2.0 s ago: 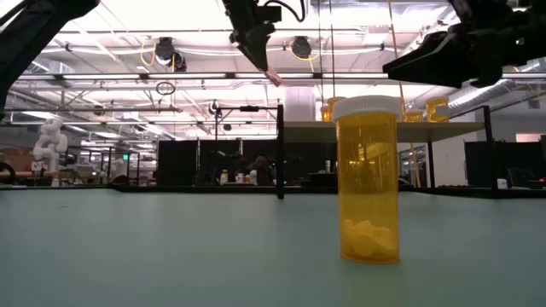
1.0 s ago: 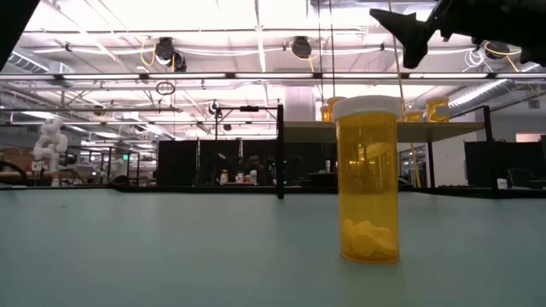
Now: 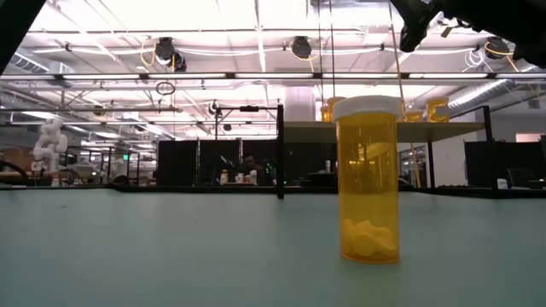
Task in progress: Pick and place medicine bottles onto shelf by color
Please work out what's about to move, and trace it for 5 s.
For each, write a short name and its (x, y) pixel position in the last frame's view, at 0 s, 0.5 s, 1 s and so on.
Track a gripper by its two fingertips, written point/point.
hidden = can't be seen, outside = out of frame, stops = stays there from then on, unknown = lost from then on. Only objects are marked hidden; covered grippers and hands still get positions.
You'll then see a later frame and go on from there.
robot's left gripper: outside outside outside (347, 1)/(348, 3) outside/(350, 1) outside outside outside outside outside outside
robot's right gripper: outside outside/(368, 4) outside outside/(367, 12) outside/(367, 10) outside outside outside outside outside outside

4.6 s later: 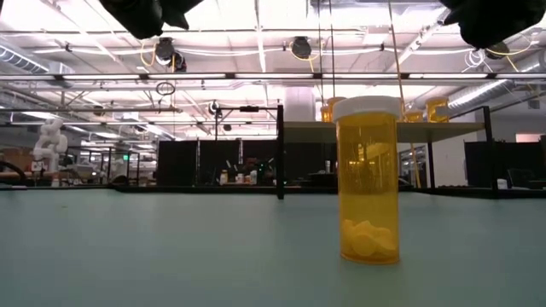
robot's left gripper: outside outside outside outside outside outside outside outside (327, 12)/(329, 6) (323, 127)/(323, 125) (299, 166)/(299, 165)
robot's right gripper: outside outside outside outside outside outside outside outside outside/(342, 8) (350, 6)/(354, 37) (337, 87)/(338, 109)

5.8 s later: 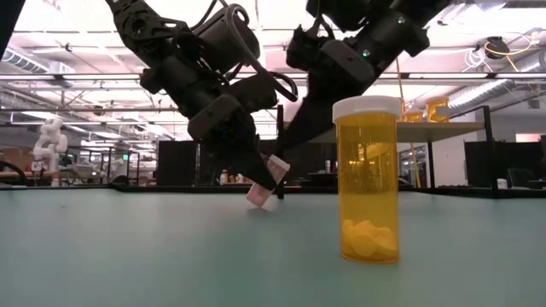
small pink pill bottle: (268, 181) (265, 181) (265, 181) (265, 181) (265, 182) (265, 182) (266, 182) (269, 181) (272, 179) (285, 173) (318, 159)
robot's left gripper: (272, 191)/(271, 191) (269, 194)/(267, 194) (268, 195)/(266, 195) (267, 196)/(265, 196) (264, 198)/(264, 195) (270, 194)/(269, 192) (274, 190)/(273, 189) (279, 186)/(279, 184) (280, 186)/(280, 183) (280, 185)/(281, 181) (266, 145)/(276, 139)
robot's right gripper: (286, 140)/(287, 147) (274, 135)/(275, 144) (278, 145)/(279, 154) (276, 165)/(276, 169) (272, 160)/(272, 163) (274, 159)/(273, 163) (273, 159)/(272, 163) (271, 157)/(271, 162) (274, 161)/(273, 165) (276, 160)/(275, 164) (314, 140)/(311, 145)

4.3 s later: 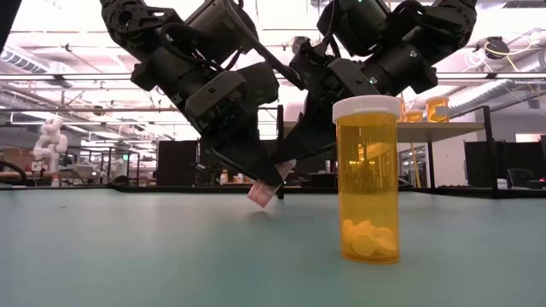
small pink pill bottle: (272, 179) (305, 164) (317, 124) (298, 64) (289, 62) (298, 95) (301, 106) (302, 111) stops
robot's left gripper: (280, 185)/(280, 183) (280, 170)/(286, 161) (261, 138)/(271, 134) (268, 140)/(277, 130) (262, 160)/(274, 156) (266, 180)/(281, 177) (272, 171)/(287, 167) stops
robot's right gripper: (274, 161)/(273, 164) (295, 153)/(293, 158) (331, 101)/(328, 107) (299, 45)/(299, 49) (284, 55)/(284, 56) (295, 89)/(296, 90) (302, 111)/(302, 112) (301, 111)/(300, 112) (300, 111)/(299, 111) (301, 123)/(301, 123) (297, 119)/(298, 119)

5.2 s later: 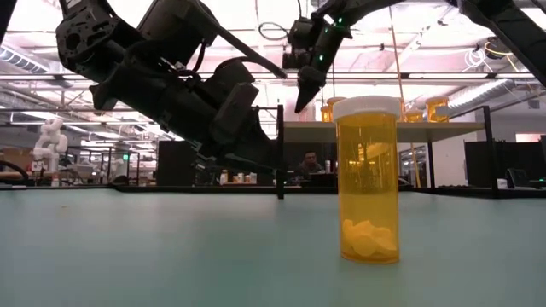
robot's left gripper: (275, 171)/(289, 166) (276, 169)/(289, 163) (265, 163)/(267, 156) (258, 185)/(233, 180) (252, 202)/(220, 198) (244, 187)/(227, 182) (257, 221)/(256, 233) (259, 225)/(261, 239) (267, 222)/(271, 236) (277, 223)/(283, 236) (281, 222)/(287, 235)
robot's right gripper: (297, 114)/(297, 114) (300, 43)/(300, 46) (340, 0)/(337, 10) outside/(337, 8) outside/(341, 9) outside/(336, 13) outside/(327, 43) (312, 37)/(296, 101) (348, 105)/(329, 130) (354, 103)/(337, 132) (398, 150)/(371, 163)

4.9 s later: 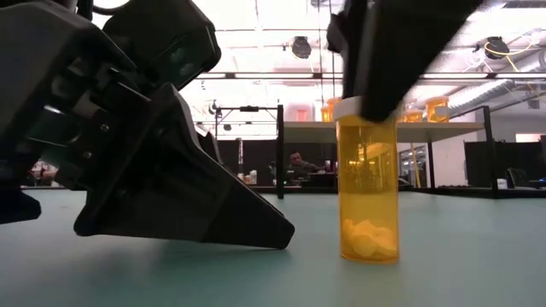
orange pill bottle with white cap: (368, 179) (369, 178) (368, 179) (365, 179) (363, 179) (363, 179) (363, 179) (363, 179) (363, 179) (366, 163) (369, 136)
robot's right gripper: (368, 121)/(350, 141) (383, 147)/(357, 164) (354, 151)/(340, 166) (349, 93)/(338, 117) (351, 85)/(338, 114) (355, 71)/(331, 117) (359, 101)/(333, 138) (356, 107)/(334, 135) (365, 133)/(339, 157) (364, 128)/(339, 154) (358, 110)/(343, 126)

